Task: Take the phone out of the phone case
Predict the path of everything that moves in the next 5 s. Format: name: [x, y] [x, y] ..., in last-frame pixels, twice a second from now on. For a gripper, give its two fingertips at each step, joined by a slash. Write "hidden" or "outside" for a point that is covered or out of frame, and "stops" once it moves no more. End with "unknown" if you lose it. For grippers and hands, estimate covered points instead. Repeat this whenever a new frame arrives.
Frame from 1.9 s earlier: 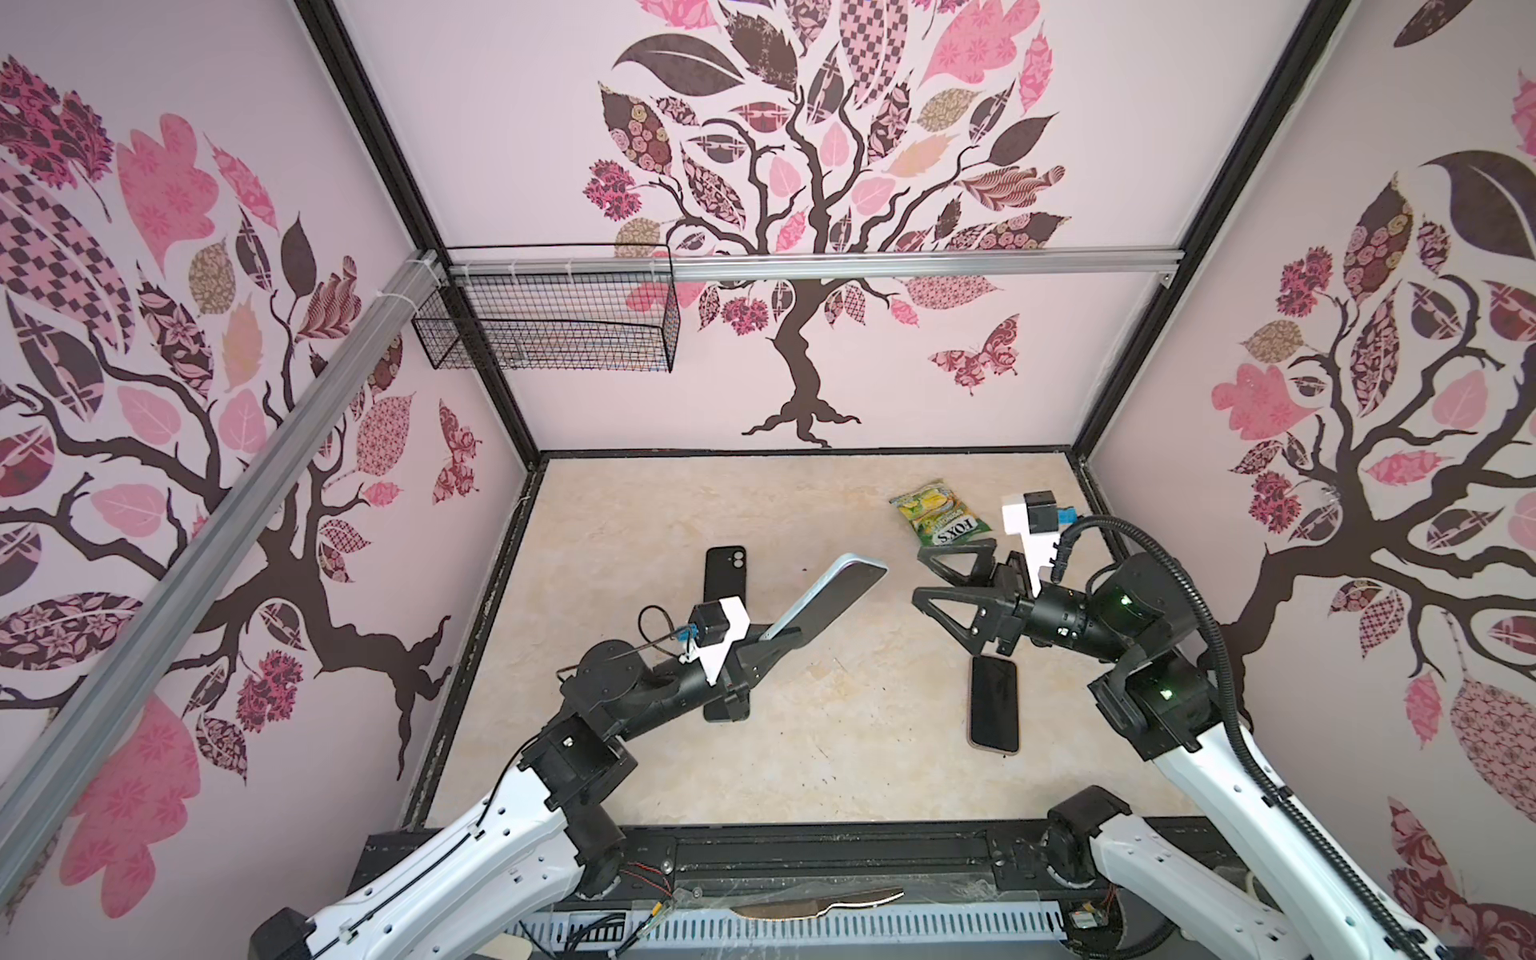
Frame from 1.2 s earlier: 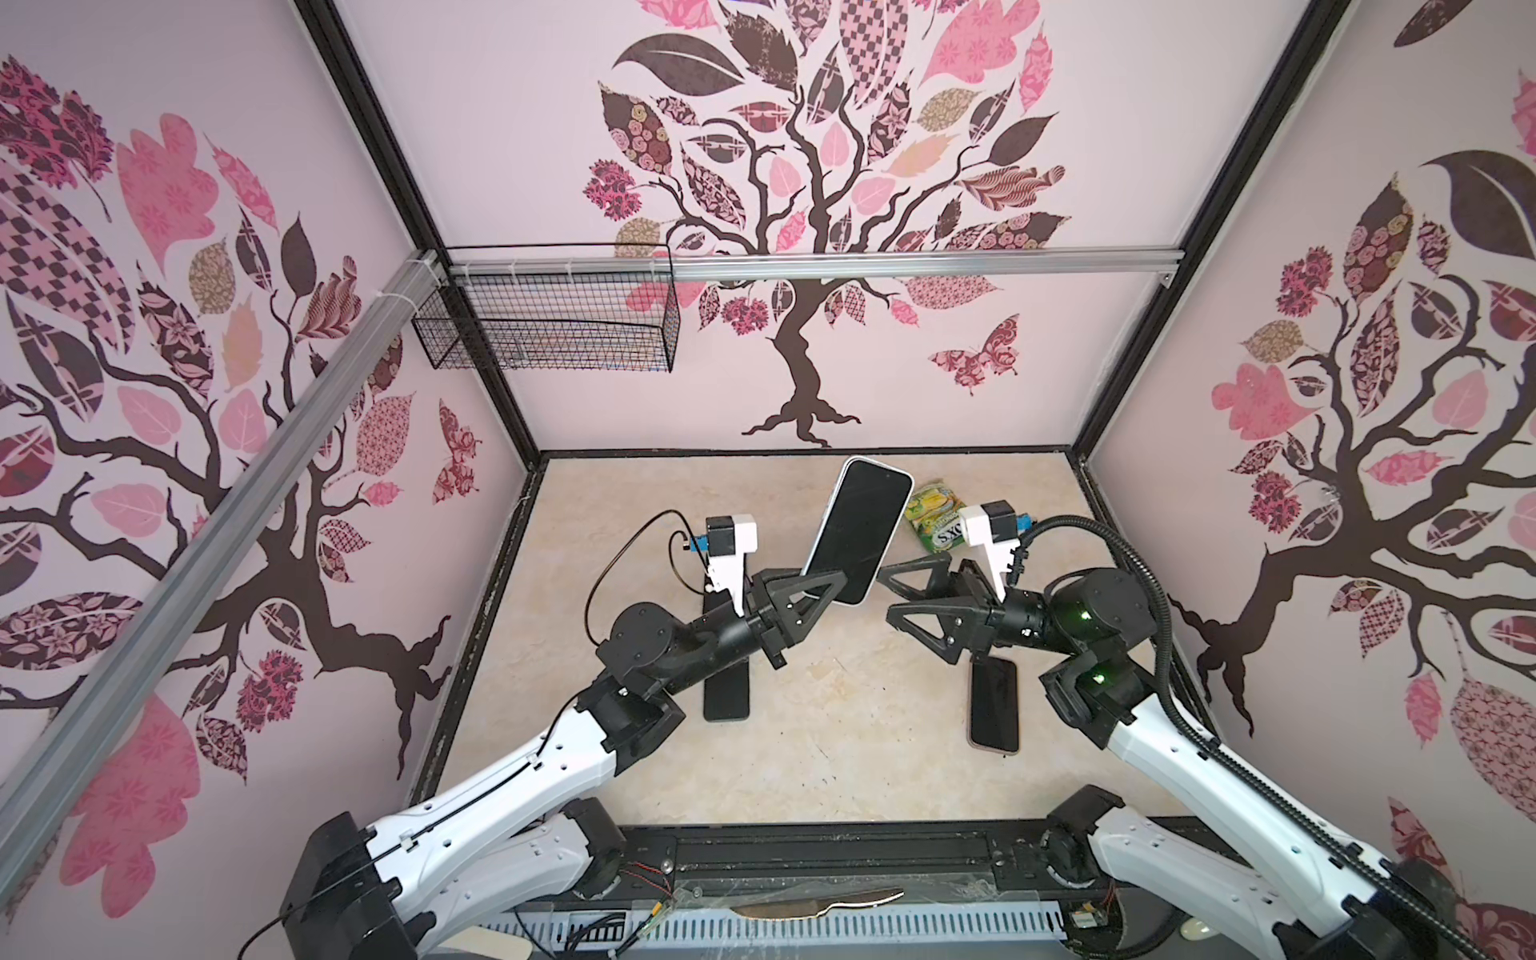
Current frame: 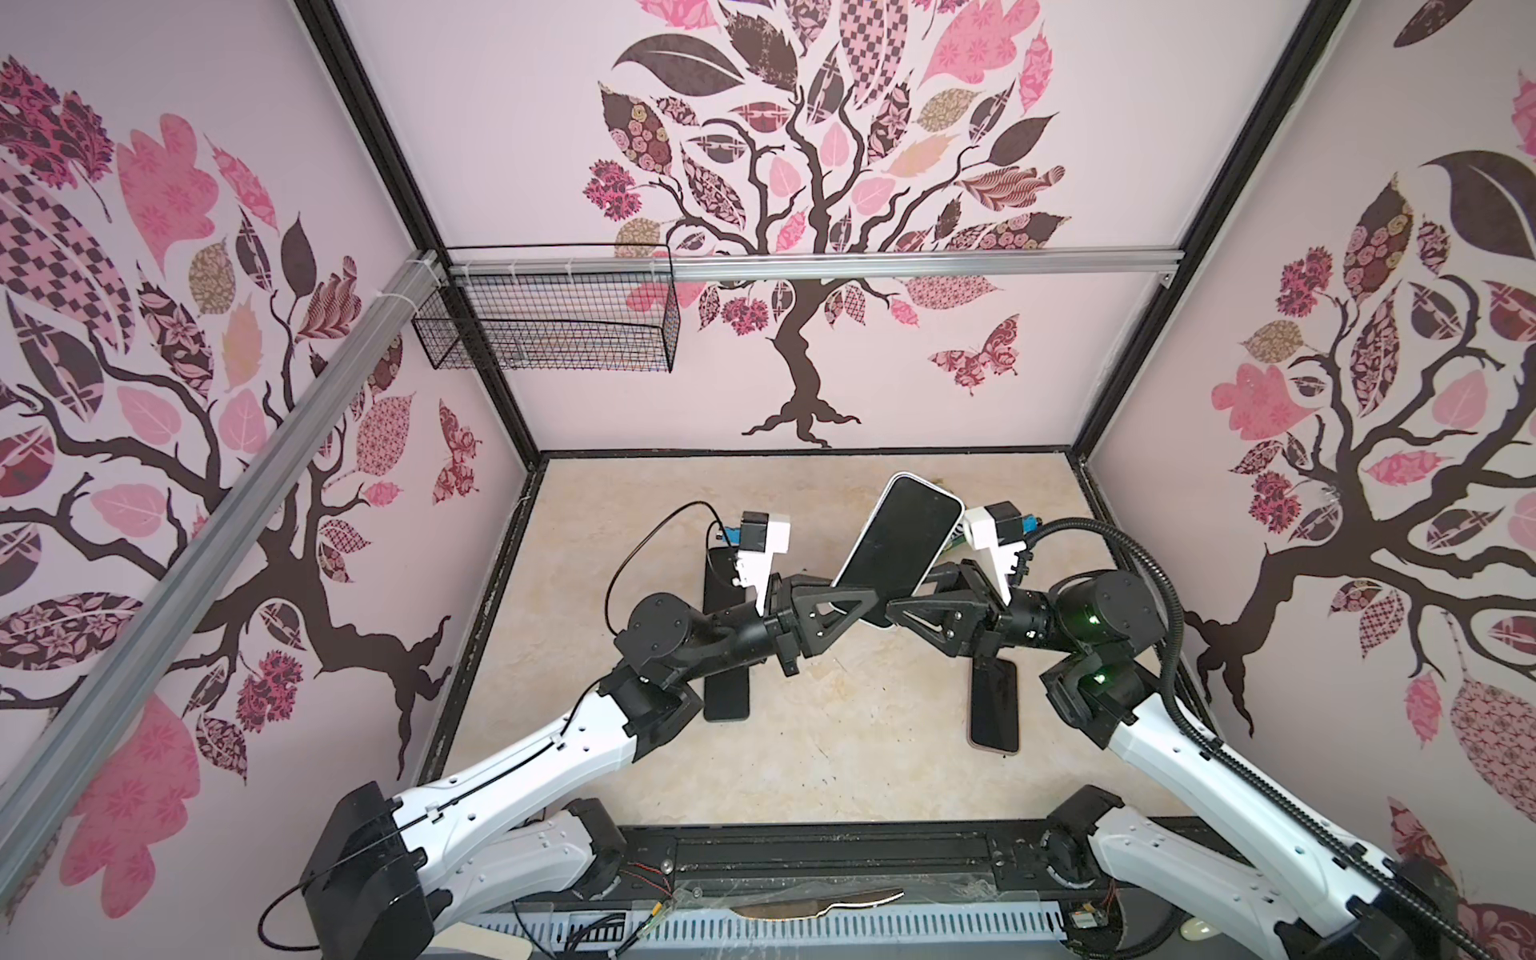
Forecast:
black phone with pink edge: [898, 547] [898, 547] [900, 547] [902, 546] [914, 552] [913, 572] [904, 586] stops
light blue phone case: [898, 547] [898, 547] [900, 547] [902, 546] [914, 552] [913, 572] [904, 586] stops
robot's left gripper: [874, 591]/[875, 595] [877, 592]/[878, 595] [879, 591]/[880, 595] [880, 589]/[881, 593] [836, 567]/[863, 602] [817, 554]/[848, 614] [844, 565]/[862, 624] [859, 557]/[875, 617] [868, 558]/[881, 613] [872, 559]/[885, 610] [874, 550]/[888, 601]

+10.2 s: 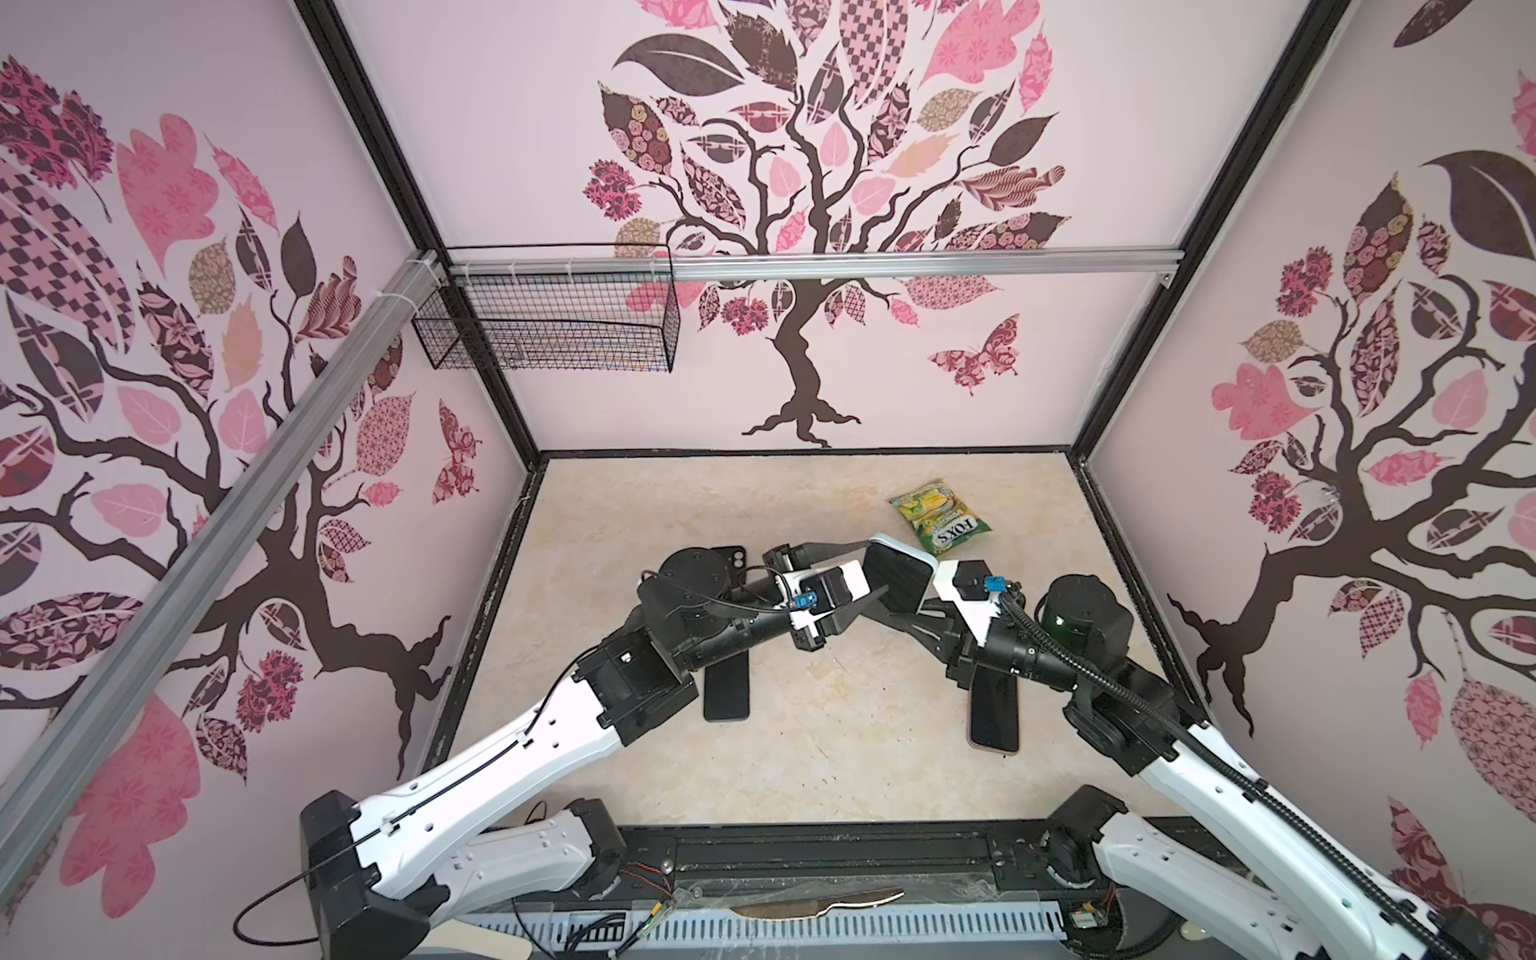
black phone with pink edge: [893, 581] [890, 581] [888, 584] [886, 588] [884, 595] [877, 610] [871, 622] [870, 623] [872, 622] [878, 619] [867, 638]
light blue phone case: [893, 581] [890, 581] [889, 583] [888, 586] [886, 589] [879, 604] [873, 614] [872, 614] [875, 612] [880, 610] [869, 629]
robot's left gripper: [869, 545]/[885, 586] [868, 542]/[886, 582] [868, 542]/[883, 577] [870, 550]/[883, 583] [876, 553]/[887, 587] [891, 567]/[898, 601] [896, 606]/[896, 639] [891, 597]/[891, 639] [889, 594]/[891, 619] [898, 593]/[899, 611] [887, 617]/[887, 624]
robot's right gripper: [890, 616]/[892, 610] [887, 618]/[889, 611] [884, 618]/[887, 611] [885, 623]/[888, 616] [887, 625]/[890, 618] [887, 634]/[889, 626] [878, 656]/[879, 648] [878, 650]/[879, 642] [882, 647]/[883, 639] [885, 642]/[886, 634] [885, 657]/[886, 648]

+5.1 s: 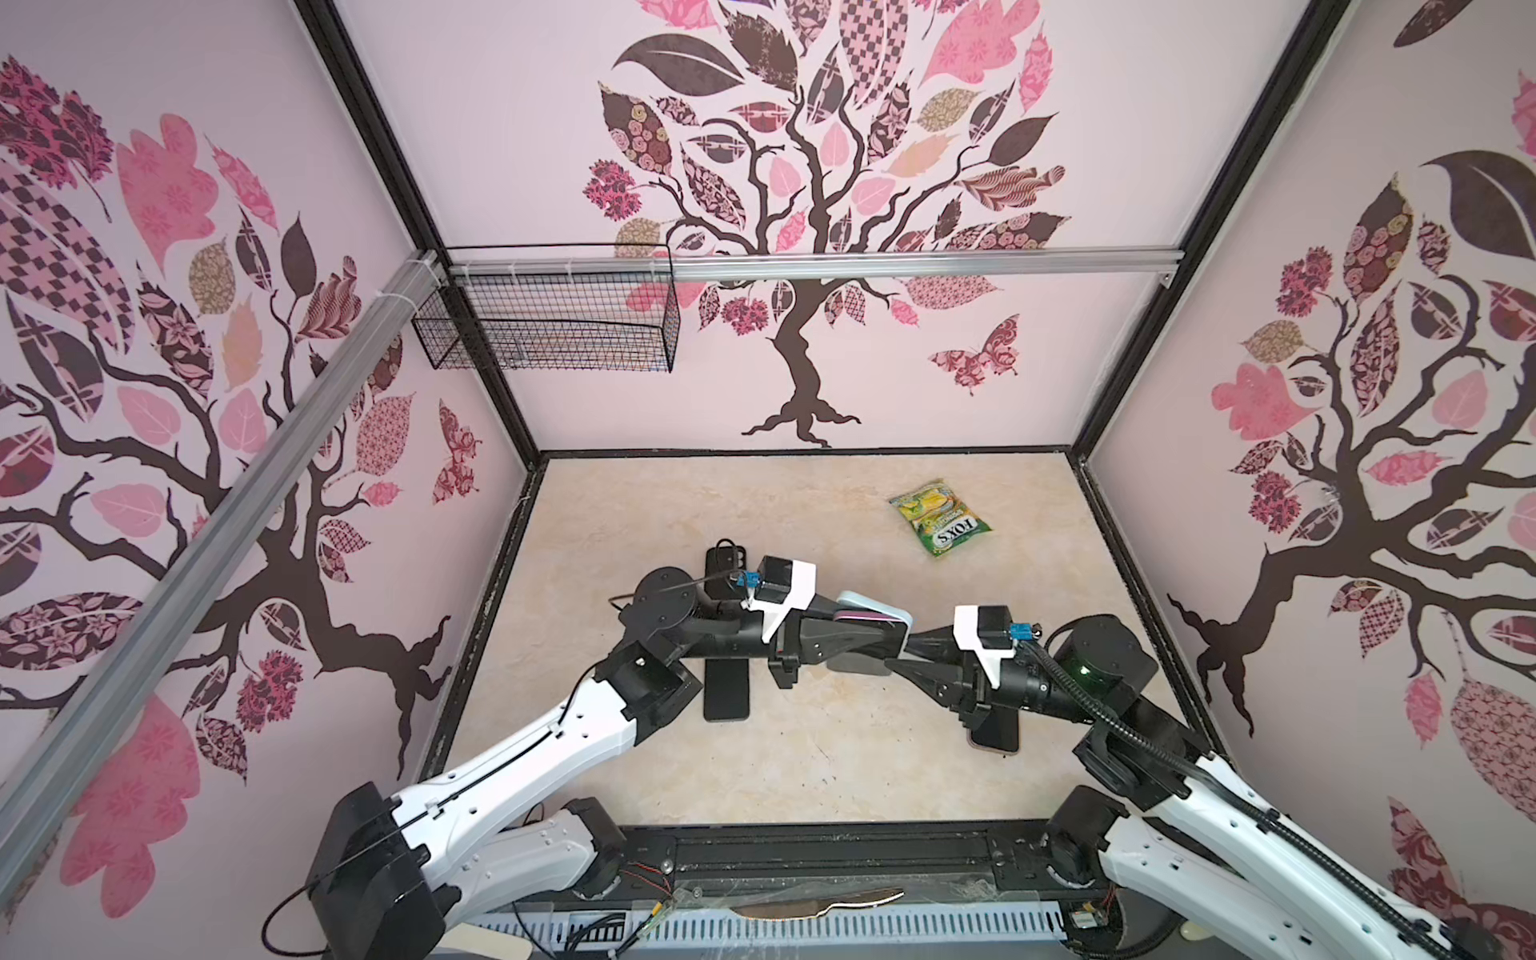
black phone with pink edge: [864, 643] [832, 647] [828, 675] [828, 682] [825, 678] [822, 674] [812, 665] [801, 647] [790, 650] stops
light blue phone case: [866, 634] [834, 640] [830, 668] [830, 674] [829, 669] [826, 663] [841, 643] [865, 625] [882, 629] [897, 636] [907, 646]
robot's left gripper: [882, 625]/[882, 631] [845, 646]/[845, 652] [849, 676]/[849, 682] [849, 673]/[849, 679] [849, 672]/[849, 677] [851, 665]/[851, 671] [847, 666]/[847, 672] [824, 604]/[827, 608] [801, 618]/[805, 619] [786, 626]/[790, 626] [790, 613]/[794, 614]
robot's right gripper: [886, 660]/[889, 639] [886, 656]/[895, 618] [859, 647]/[864, 614] [841, 666]/[844, 633] [836, 659]/[841, 635] [839, 646]/[840, 641] [857, 621]/[860, 618] [882, 606]/[885, 603] [889, 602]/[893, 600] [900, 608]/[904, 608] [912, 622]/[916, 621]

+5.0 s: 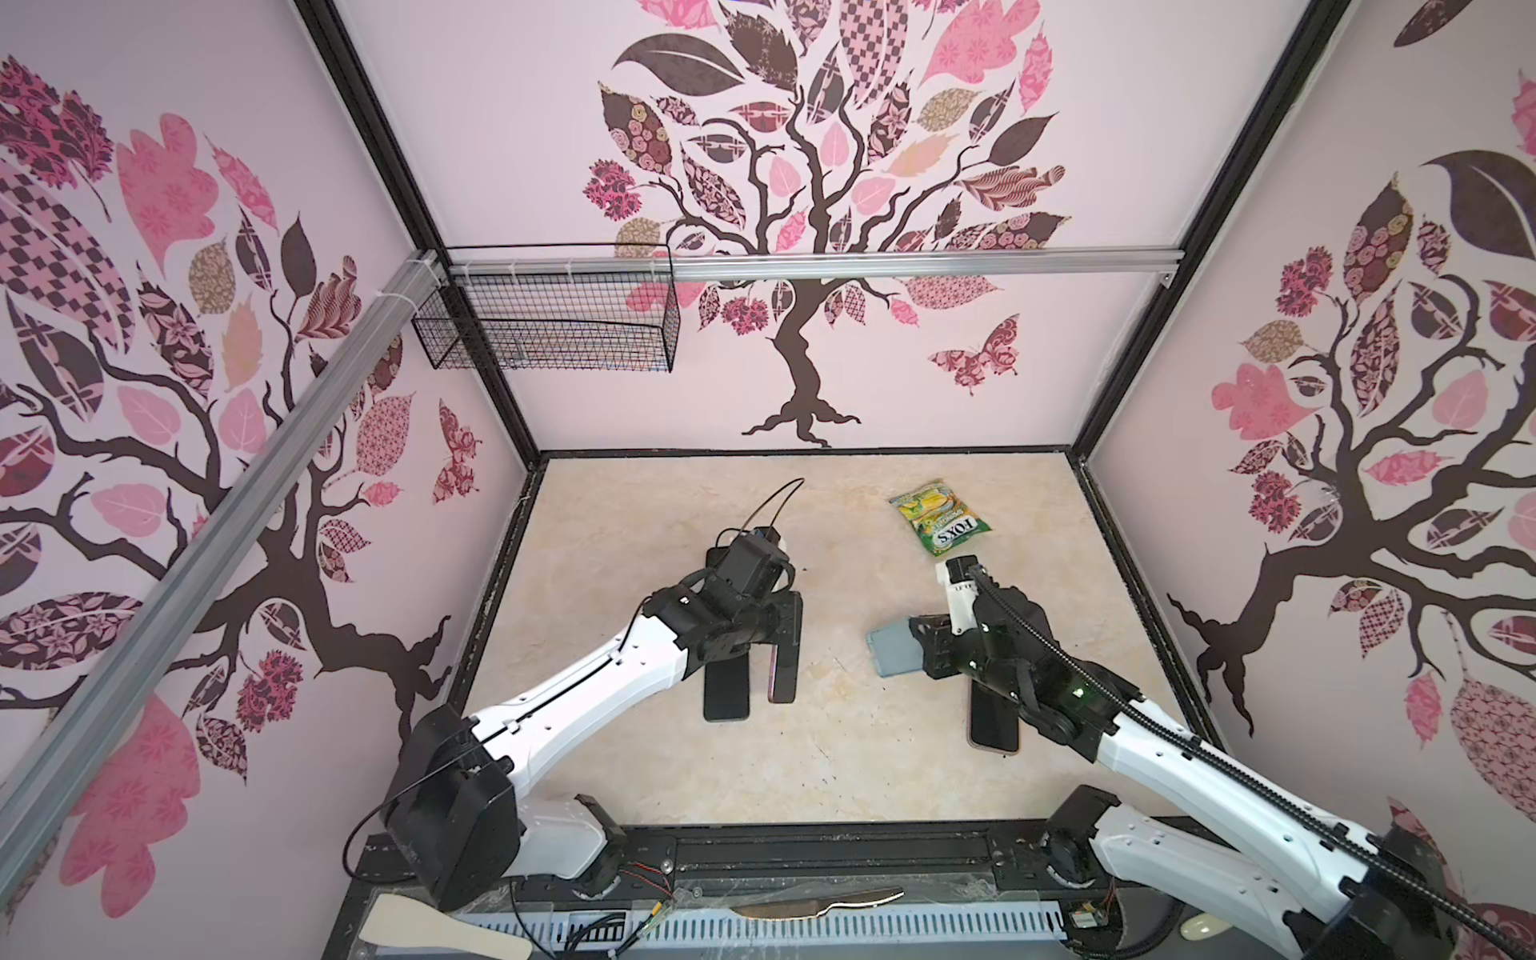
light blue phone case: [907, 646] [895, 631] [874, 641] [852, 647] [852, 653] [844, 657] [840, 658] [840, 658] [845, 655] stops
robot's left gripper: [790, 613]/[794, 614] [781, 616]/[785, 615] [791, 626]/[794, 625] [786, 637]/[789, 636] [782, 644]/[784, 642] [783, 647]/[785, 645] [784, 641]/[787, 640] [779, 645]/[792, 637] [772, 646]/[789, 636] stops
robot's right gripper: [912, 622]/[916, 621] [906, 608]/[909, 608] [891, 612]/[895, 613] [875, 616]/[878, 617] [876, 621]/[879, 623] [871, 621]/[873, 623] [868, 624]/[871, 626] [870, 624]/[873, 626] [875, 626]/[878, 627] stops

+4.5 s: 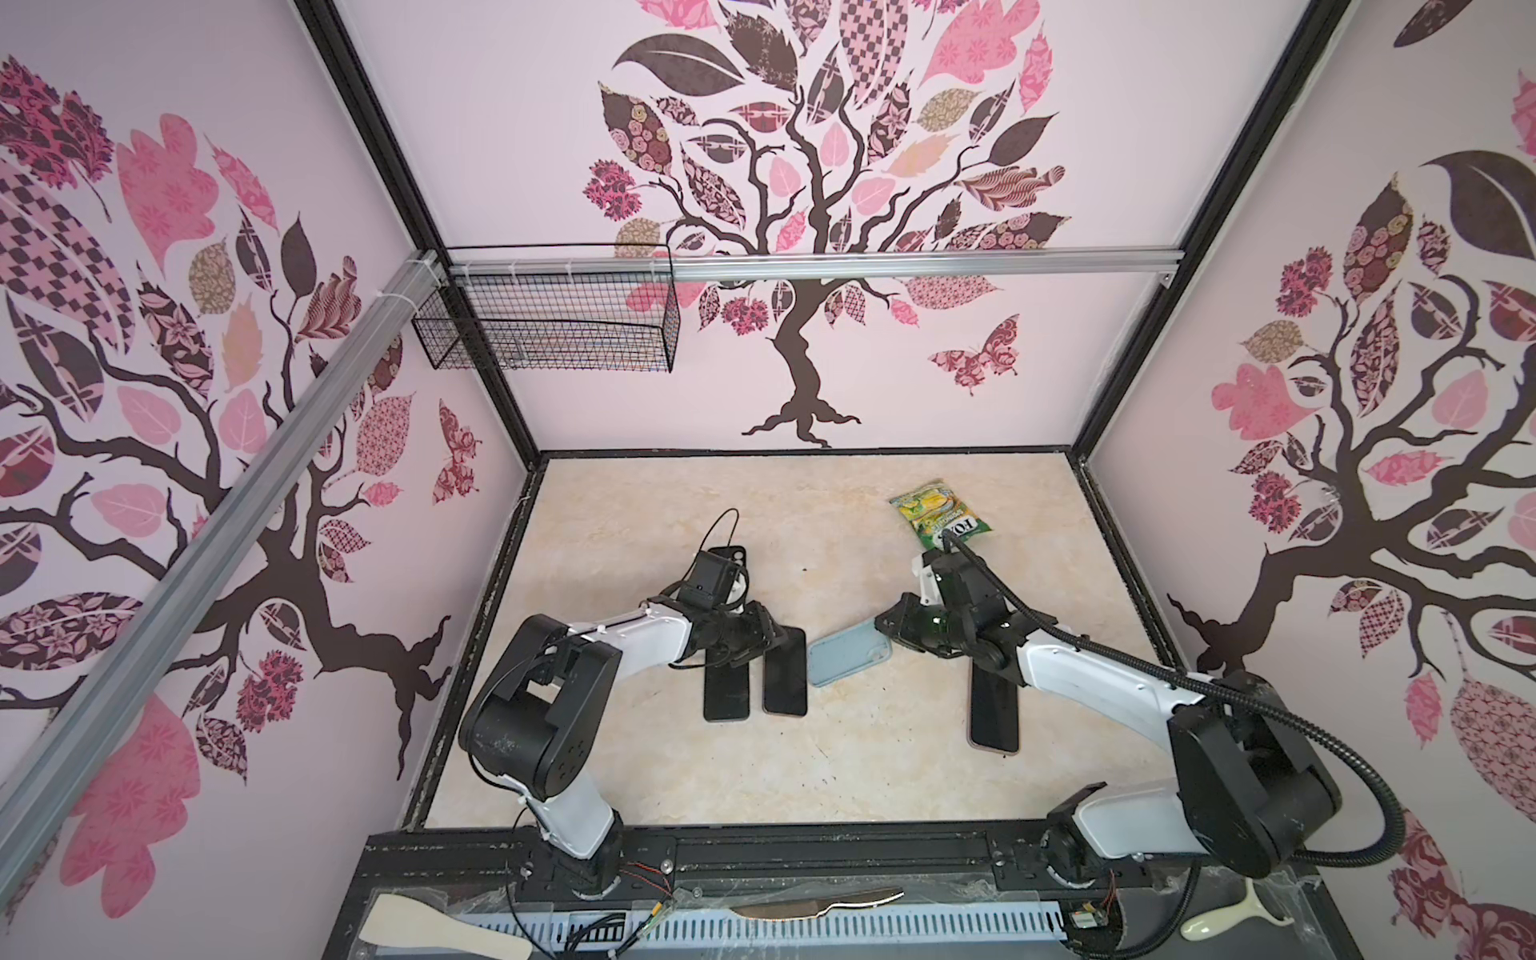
light blue phone case: [850, 650] [851, 645] [851, 640] [855, 634] [863, 627] [860, 647] [854, 670] [854, 669] [843, 654] [822, 622] [811, 595]
robot's left gripper: [767, 646]/[785, 636] [766, 639]/[784, 629] [764, 642]/[783, 631] [764, 639]/[782, 629] [788, 583]/[818, 593] [802, 607]/[830, 632] [823, 630]/[840, 649] [832, 642]/[837, 648] [826, 638]/[827, 639] [794, 607]/[795, 607] [797, 590]/[798, 590]
robot's right gripper: [878, 620]/[881, 622] [879, 617]/[882, 618] [879, 609]/[882, 610] [879, 608]/[882, 609] [891, 581]/[894, 581] [879, 615]/[881, 615] [873, 624]/[874, 624] [872, 624]/[874, 624] [875, 604]/[897, 603] [918, 591]/[977, 606] [933, 611]/[993, 624]

